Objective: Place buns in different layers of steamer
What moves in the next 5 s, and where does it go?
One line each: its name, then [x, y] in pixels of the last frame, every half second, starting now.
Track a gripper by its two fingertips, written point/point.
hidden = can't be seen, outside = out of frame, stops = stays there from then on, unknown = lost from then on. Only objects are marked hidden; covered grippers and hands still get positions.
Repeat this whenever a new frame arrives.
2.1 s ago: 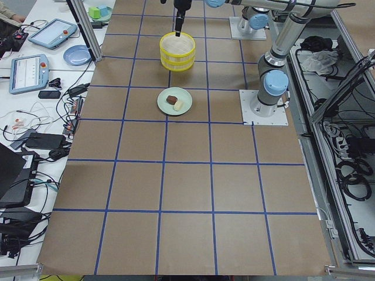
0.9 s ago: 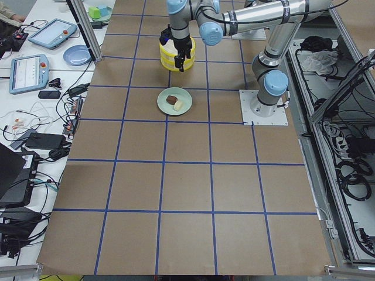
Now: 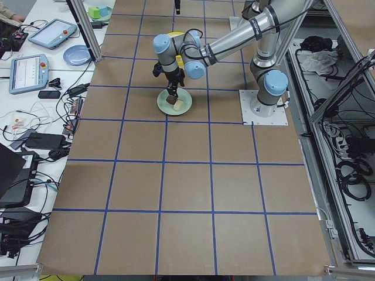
white bun: [179, 105] [179, 105] [179, 105] [179, 105] [179, 105] [179, 105] [179, 105] [178, 89] [177, 69] [176, 48] [178, 46]
yellow steamer layer: [178, 47] [178, 46] [178, 45] [179, 40] [183, 21] [187, 2] [190, 0] hidden hidden hidden hidden
robot's left gripper: [177, 97]/[183, 87] [175, 102]/[181, 92] [175, 102]/[181, 92] [176, 104]/[181, 94] [179, 106]/[184, 96] [179, 109]/[184, 99] [180, 106]/[181, 104] [176, 102]/[177, 101] [176, 80]/[177, 79] [177, 47]/[178, 46] [178, 37]/[178, 36]
robot's right gripper: [179, 16]/[179, 8] [179, 38]/[179, 30] [181, 40]/[181, 37] [181, 33]/[181, 32] [182, 12]/[182, 11] outside outside stops

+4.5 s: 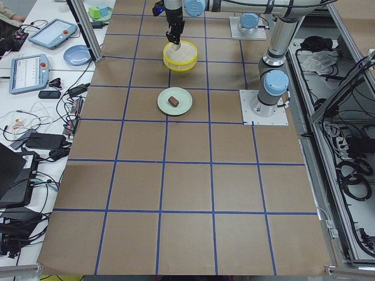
white bun: [176, 46] [178, 47] [180, 47] [181, 53] [182, 60] [182, 60] [182, 60] hidden hidden hidden hidden
yellow steamer layer: hidden hidden hidden hidden [191, 0] [190, 1] [187, 9] [182, 35] [180, 45] stops
robot's left gripper: [177, 45]/[178, 44] [178, 38]/[178, 37] [182, 45]/[183, 44] [182, 49]/[183, 48] [179, 52]/[183, 45] [175, 53]/[181, 42] [166, 68]/[171, 57] [165, 75]/[171, 64] [165, 77]/[171, 66] [167, 94]/[175, 82] [170, 101]/[177, 90]
robot's right gripper: outside outside outside outside outside outside outside [179, 33]/[179, 32] [180, 40]/[180, 39] [180, 37]/[180, 36] [180, 36]/[180, 35]

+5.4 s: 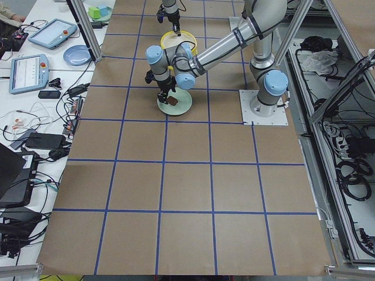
brown bun: [172, 101] [172, 100] [172, 99] [173, 95] [175, 77] [177, 57] [181, 41] [184, 39] [183, 42] [182, 47] [180, 50]
robot's left gripper: [167, 104]/[174, 93] [169, 105]/[176, 94] [172, 102]/[175, 98] [172, 99]/[173, 98] [172, 88]/[173, 87] [177, 58]/[177, 57] [180, 42]/[181, 41] [183, 41]/[183, 40] [184, 43]/[184, 41] [182, 45]/[184, 35] [174, 50]/[177, 40]
robot's right gripper: [180, 37]/[180, 36] [182, 38]/[182, 37] [182, 38]/[182, 37] [180, 35]/[180, 28] [178, 8]/outside outside outside stops

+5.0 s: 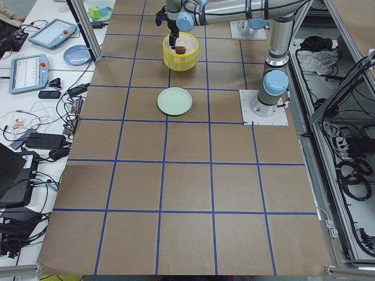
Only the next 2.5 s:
robot's left gripper: [174, 49]/[178, 39] [168, 61]/[172, 51] [172, 55]/[175, 44] [173, 51]/[177, 41] [174, 49]/[177, 38] [174, 47]/[178, 36]

